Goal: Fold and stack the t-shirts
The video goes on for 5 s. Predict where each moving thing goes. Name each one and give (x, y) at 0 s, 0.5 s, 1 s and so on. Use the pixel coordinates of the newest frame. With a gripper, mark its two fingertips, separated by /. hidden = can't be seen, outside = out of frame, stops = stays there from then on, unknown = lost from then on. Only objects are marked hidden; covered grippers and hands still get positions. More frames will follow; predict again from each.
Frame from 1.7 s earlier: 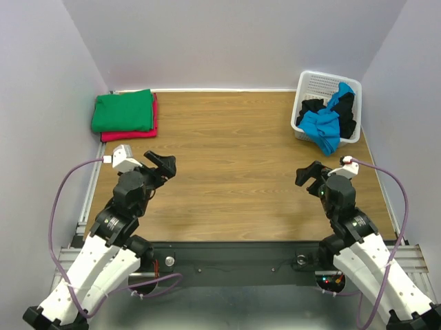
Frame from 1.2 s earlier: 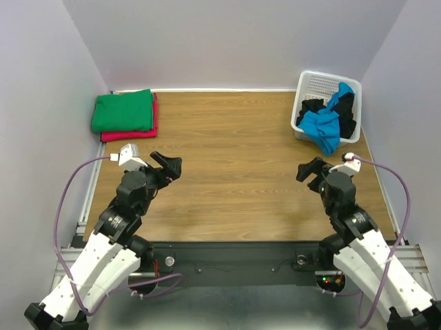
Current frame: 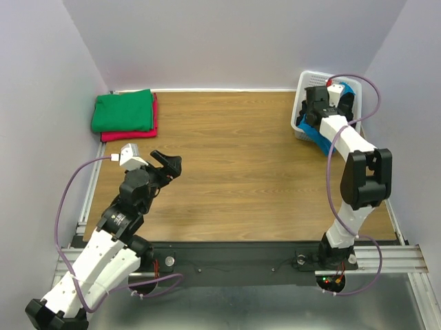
blue t-shirt: (327, 121) (323, 113) (319, 105) (307, 88) (294, 95) (270, 110) (225, 133) (208, 165) (228, 178) (234, 180) (235, 180)
left gripper: (152, 152)/(176, 163) (154, 152)/(176, 164) (155, 152)/(177, 164) (159, 151)/(180, 165) (161, 151)/(181, 165) (160, 151)/(180, 165) (154, 152)/(175, 167) (150, 155)/(173, 172) (157, 160)/(178, 179) (164, 167)/(181, 186) (173, 168)/(185, 181)
right gripper: (309, 122)/(313, 124) (315, 98)/(318, 101) (322, 74)/(324, 78) (309, 33)/(311, 36) (302, 12)/(304, 16) (273, 16)/(275, 19) (220, 52)/(222, 56) (230, 118)/(231, 121) (289, 182)/(291, 185) (296, 186)/(297, 190) (297, 186)/(298, 189)

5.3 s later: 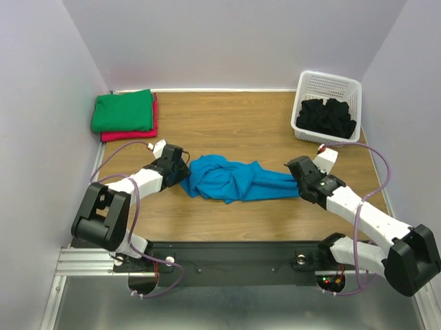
blue t-shirt: (236, 180) (237, 180) (238, 174) (222, 149) (203, 158) (200, 188) (217, 183) (219, 184) (219, 184) (220, 183) (221, 169)
left gripper: (182, 175)/(186, 178) (183, 175)/(185, 177) (170, 149)/(172, 151) (89, 112)/(92, 117) (36, 104)/(41, 112) (21, 103)/(26, 113) (158, 84)/(163, 85) (160, 105)/(178, 101) (160, 153)/(177, 148) (170, 142)/(185, 137) (180, 125)/(194, 122)
right gripper: (298, 185)/(300, 188) (300, 181)/(302, 185) (304, 171)/(305, 174) (325, 120)/(326, 124) (330, 110)/(332, 114) (329, 114)/(331, 119) (277, 123)/(281, 126) (267, 129)/(280, 132) (268, 159)/(283, 162) (269, 171)/(283, 174) (268, 167)/(280, 170)

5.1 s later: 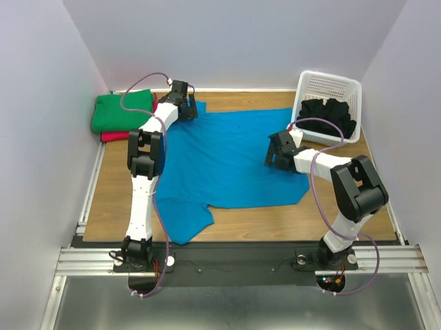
left gripper: (182, 120)/(196, 117) (179, 121)/(194, 117) (166, 172)/(188, 158) (163, 230)/(191, 208) (177, 242)/(205, 222) (185, 236)/(197, 224) (186, 230)/(196, 220) (186, 224)/(194, 217) (184, 222)/(191, 216) stops
right gripper: (267, 164)/(280, 168) (272, 163)/(284, 167) (277, 168)/(290, 173) (277, 174)/(290, 179) (277, 174)/(290, 179) (278, 175)/(291, 179) (284, 186)/(294, 191) (291, 200)/(297, 203) (294, 201)/(298, 204) (294, 200)/(297, 202) (290, 198)/(294, 200)

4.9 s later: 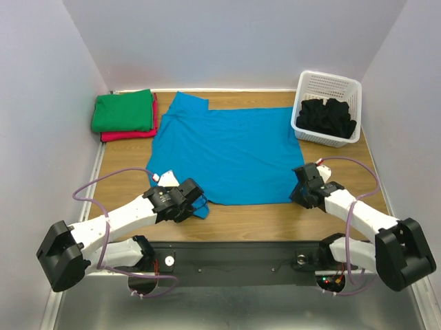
blue t-shirt: (223, 156) (224, 154) (225, 153) (225, 147) (225, 143) (225, 141) (225, 140) (225, 140) (225, 140) (225, 150) (225, 169)
left gripper: (185, 219)/(189, 215) (186, 208)/(190, 204) (187, 195)/(191, 192) (189, 173)/(193, 171) (189, 157)/(193, 154) (187, 145)/(191, 142) (187, 139)/(192, 136) (177, 142)/(192, 133) (172, 160)/(189, 150) (165, 182)/(184, 168) (157, 206)/(178, 185)
right gripper: (291, 198)/(294, 201) (291, 196)/(294, 198) (291, 193)/(294, 196) (287, 177)/(290, 180) (283, 164)/(286, 166) (282, 157)/(285, 159) (280, 152)/(283, 154) (273, 152)/(285, 154) (271, 164)/(283, 165) (276, 177)/(289, 180) (283, 195)/(296, 200)

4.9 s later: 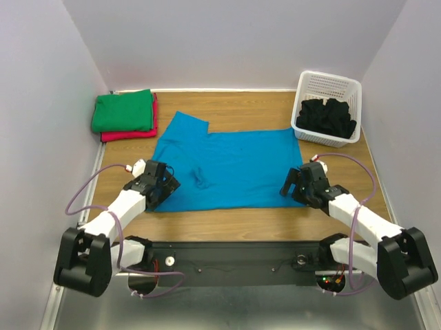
left gripper: (158, 204)/(178, 184) (152, 216)/(174, 189) (156, 173)/(174, 153) (175, 115)/(191, 105) (175, 117)/(188, 109) (176, 122)/(187, 116) (179, 121)/(184, 117) (179, 121)/(183, 118) (179, 121)/(183, 119) (179, 123)/(183, 120) (176, 127)/(181, 124)
right gripper: (283, 194)/(296, 199) (285, 199)/(299, 207) (283, 172)/(298, 179) (273, 140)/(285, 144) (269, 138)/(281, 142) (269, 140)/(280, 143) (264, 133)/(276, 137) (260, 126)/(271, 132) (261, 131)/(270, 136) (266, 135)/(271, 138) (269, 138)/(272, 140)

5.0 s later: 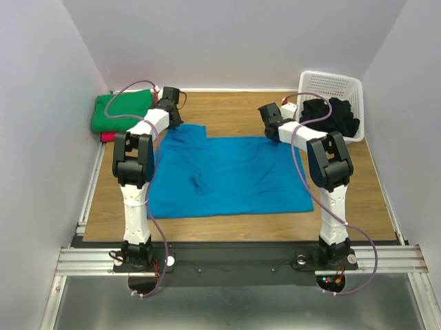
blue t-shirt: (225, 174) (225, 177) (225, 181) (226, 185) (227, 188) (227, 189) (227, 189) (227, 189) (227, 189) (229, 191) (230, 192)
left gripper: (176, 126)/(181, 124) (172, 139)/(176, 137) (167, 155)/(170, 152) (163, 169)/(166, 166) (159, 183)/(163, 180) (159, 190)/(163, 188) (147, 151)/(170, 167) (188, 164)/(206, 165) (205, 179)/(220, 174) (197, 190)/(212, 184) (186, 186)/(201, 178)
right gripper: (269, 138)/(272, 140) (271, 143)/(275, 145) (275, 150)/(279, 152) (279, 161)/(282, 163) (280, 172)/(284, 174) (282, 183)/(285, 185) (274, 173)/(287, 178) (265, 173)/(278, 176) (263, 174)/(276, 177) (272, 177)/(284, 179) (275, 179)/(288, 181)

